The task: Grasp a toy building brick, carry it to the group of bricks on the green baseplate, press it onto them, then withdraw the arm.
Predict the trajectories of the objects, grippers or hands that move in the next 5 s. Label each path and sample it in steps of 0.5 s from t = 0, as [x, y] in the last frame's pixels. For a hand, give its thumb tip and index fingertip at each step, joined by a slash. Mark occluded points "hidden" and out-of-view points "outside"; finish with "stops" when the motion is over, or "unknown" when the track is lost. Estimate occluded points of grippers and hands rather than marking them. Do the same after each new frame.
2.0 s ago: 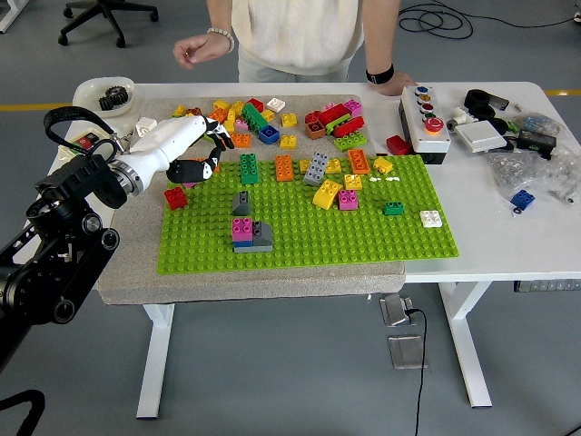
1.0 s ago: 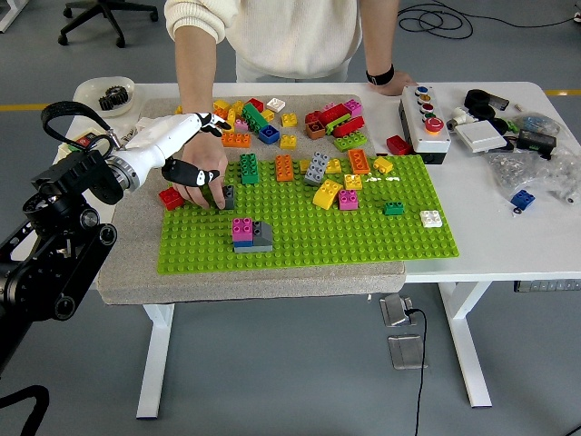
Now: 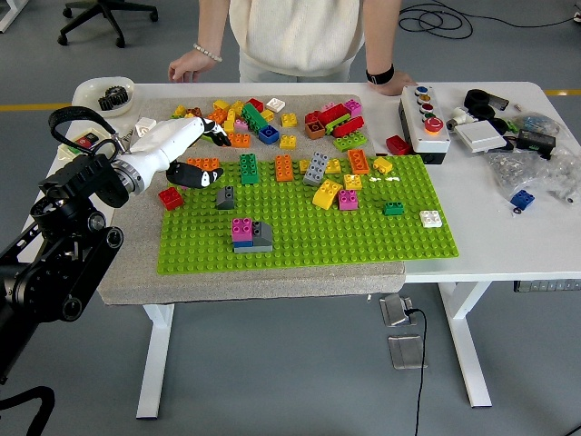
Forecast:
white and black robot hand: [221, 170]/[232, 146] [224, 177]/[235, 150] [229, 196]/[240, 161] [234, 204]/[247, 167] [237, 203]/[249, 166] [235, 211]/[245, 174] [232, 212]/[243, 177] [231, 209]/[239, 180] [227, 206]/[236, 186] [229, 213]/[239, 182] [229, 214]/[238, 182]
human hand on the left: [195, 80]/[184, 82] [198, 85]/[172, 85] stops

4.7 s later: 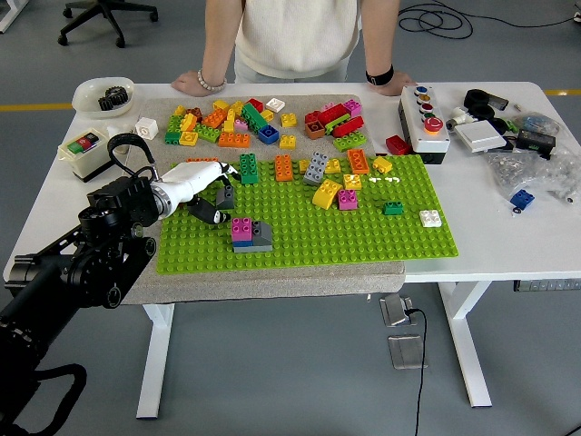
dark grey sloped brick: [225, 197] [225, 197] [225, 197] [226, 193] [229, 183] [230, 173] [225, 171] [220, 177] [225, 190] [229, 191] [233, 203]
white and black robot hand: [230, 217]/[240, 179] [228, 212]/[236, 185] [227, 207]/[233, 187] [227, 202]/[233, 181] [229, 191]/[236, 171] [230, 181]/[237, 162] [225, 179]/[233, 159] [220, 186]/[230, 165] [225, 199]/[236, 179] [228, 200]/[240, 179] [232, 212]/[244, 191]

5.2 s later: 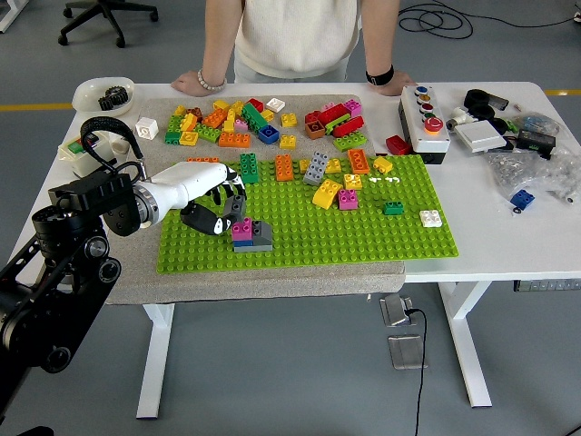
dark grey sloped brick: [234, 209] [240, 218] stops
white and black robot hand: [234, 218]/[245, 197] [240, 227]/[251, 206] [241, 227]/[251, 207] [242, 227]/[252, 206] [242, 227]/[251, 206] [242, 228]/[251, 208] [242, 228]/[251, 209] [243, 229]/[250, 207] stops
human hand on the right: [389, 85]/[415, 84] [389, 85]/[415, 84] [389, 85]/[415, 84] [389, 85]/[415, 84] [389, 85]/[415, 84] [389, 85]/[415, 84] [389, 85]/[415, 84] [385, 84]/[414, 84] outside outside [371, 77]/[385, 80]

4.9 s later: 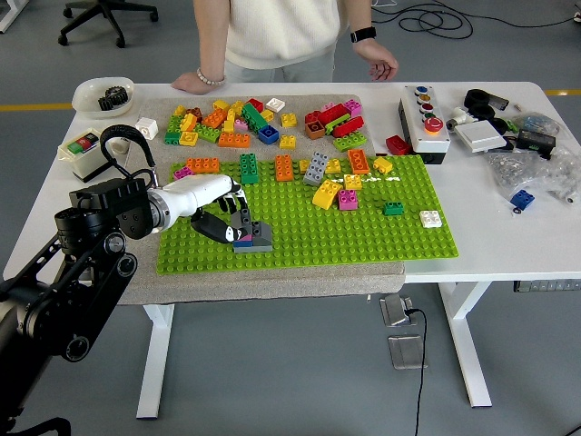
human hand on the right: [371, 76]/[383, 79] [372, 82]/[393, 83] [372, 85]/[399, 85] stops

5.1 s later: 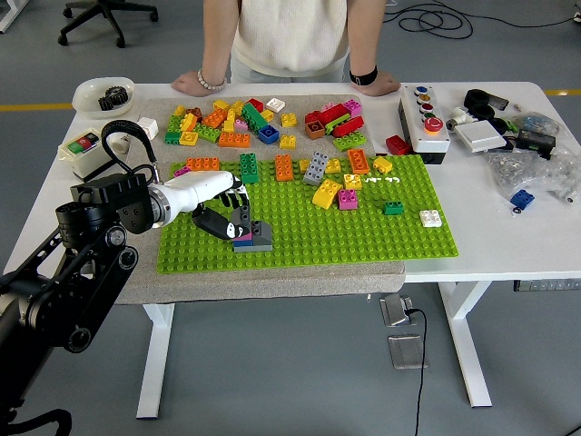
white and black robot hand: [249, 232]/[247, 204] [252, 238]/[253, 195] [258, 217]/[252, 165] [257, 193]/[246, 144] [259, 207]/[244, 166] [259, 234]/[244, 194] [258, 243]/[245, 204] [260, 248]/[247, 211] [261, 250]/[249, 214] stops

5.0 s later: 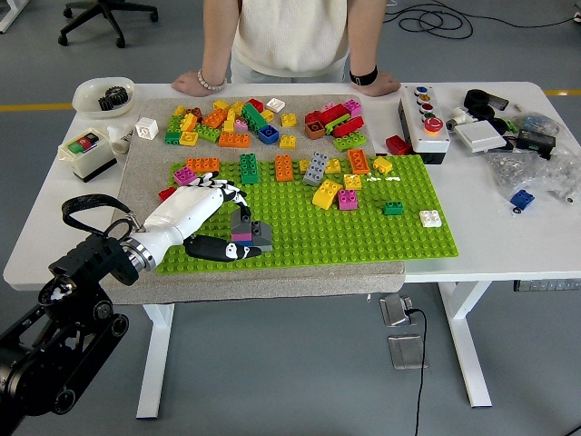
white and black robot hand: [261, 251]/[250, 215] [261, 249]/[250, 215] [260, 250]/[250, 214] [262, 237]/[249, 201] [257, 212]/[244, 175] [248, 198]/[235, 147] [238, 193]/[231, 121] [232, 175]/[231, 92] [241, 159]/[243, 75] [231, 119]/[237, 45] [210, 79]/[232, 77]
human hand on the left: [198, 85]/[172, 85] [198, 85]/[172, 85] [198, 85]/[172, 86] [200, 82]/[178, 85] [129, 34]/[118, 41] [57, 14]/[50, 21] outside outside outside outside outside
human hand on the right: [372, 85]/[399, 85] [372, 85]/[399, 85] [372, 85]/[399, 85] [371, 85]/[399, 85] [252, 62]/[266, 71] [129, 73]/[135, 82] outside outside outside outside outside

